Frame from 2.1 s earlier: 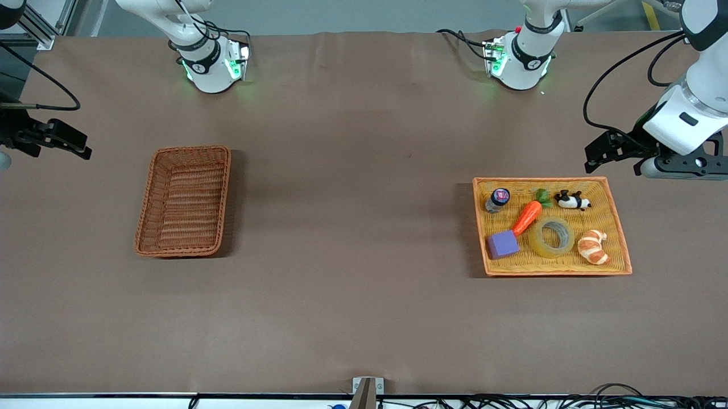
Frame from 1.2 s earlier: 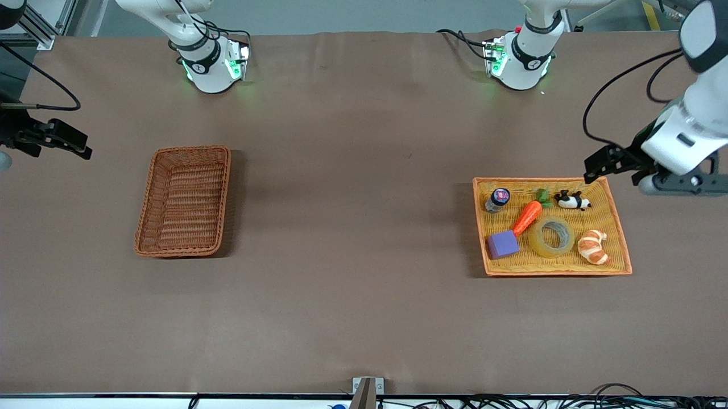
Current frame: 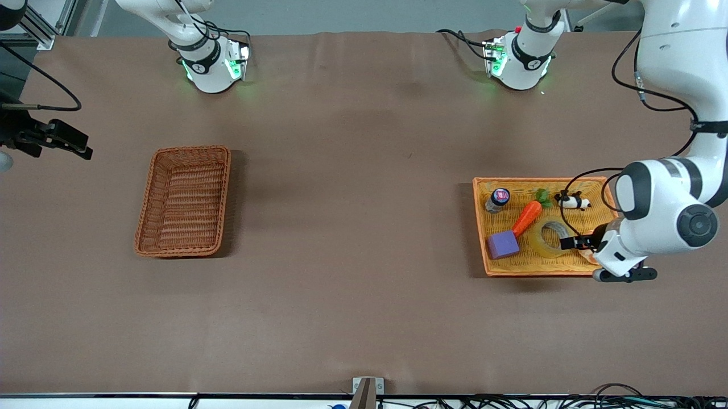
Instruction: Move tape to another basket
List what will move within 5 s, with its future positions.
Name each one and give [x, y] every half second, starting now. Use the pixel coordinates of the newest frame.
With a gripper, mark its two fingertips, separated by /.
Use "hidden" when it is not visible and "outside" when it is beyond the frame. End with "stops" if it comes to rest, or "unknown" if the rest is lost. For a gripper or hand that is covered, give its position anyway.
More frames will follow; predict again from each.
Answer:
yellowish tape roll: [551, 237] [551, 237] [551, 239] [545, 243] [492, 231] [393, 210] [344, 201] [328, 198] [318, 198] [318, 202] [321, 206]
robot's left gripper: [564, 246]/[595, 244] [552, 241]/[578, 239] [561, 241]/[571, 240] [566, 246]/[573, 246] [504, 231]/[512, 231] [405, 210]/[412, 211] [349, 197]/[356, 197] [343, 194]/[350, 194] [328, 194]/[335, 194] [323, 198]/[336, 197] [359, 221]/[392, 215]
robot's right gripper: [42, 153]/[88, 155] [42, 153]/[89, 155] [42, 153]/[89, 155] [42, 153]/[89, 155] [43, 153]/[89, 155] [45, 156]/[91, 158] [46, 158]/[92, 161] [47, 158]/[92, 161] [54, 163]/[99, 166] [96, 182]/[139, 180] [204, 195]/[241, 197]

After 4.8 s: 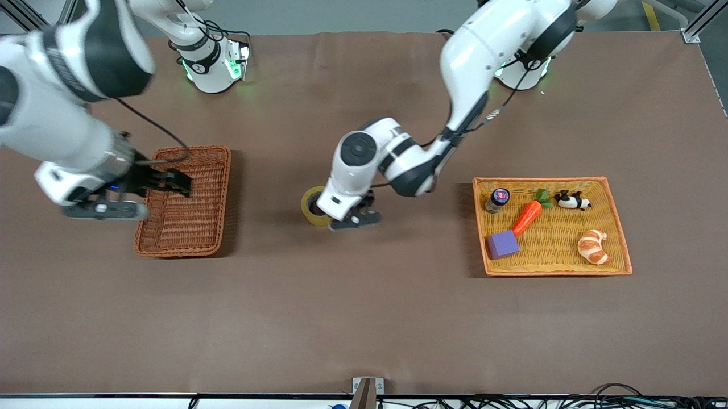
yellowish tape roll: [321, 206] [321, 206] [321, 206] [321, 206] [321, 206] [319, 207] [274, 210] [229, 213] [182, 213] [180, 199] [189, 197]
robot's left gripper: [329, 213]/[354, 209] [398, 224]/[434, 218] [472, 208]/[514, 205] [552, 185]/[597, 185] [600, 157]/[647, 157] [596, 161]/[642, 161] [597, 174]/[642, 173] [603, 175]/[649, 174] stops
robot's right gripper: [147, 193]/[188, 193] [246, 197]/[281, 198] [281, 207]/[312, 205] [286, 208]/[316, 205] [287, 210]/[316, 206] [293, 213]/[313, 210] [294, 214]/[301, 214] [229, 215]/[237, 216] [158, 214]/[166, 214] [159, 200]/[166, 200] [169, 197]/[176, 197]

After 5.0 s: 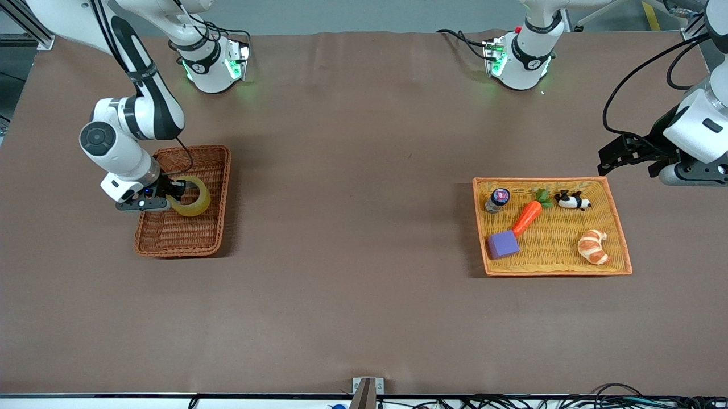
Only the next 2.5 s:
robot's right gripper: [169, 197]/[177, 197] [153, 201]/[178, 200] [85, 186]/[124, 188] [38, 143]/[84, 145] [27, 135]/[75, 137] [22, 143]/[71, 145]

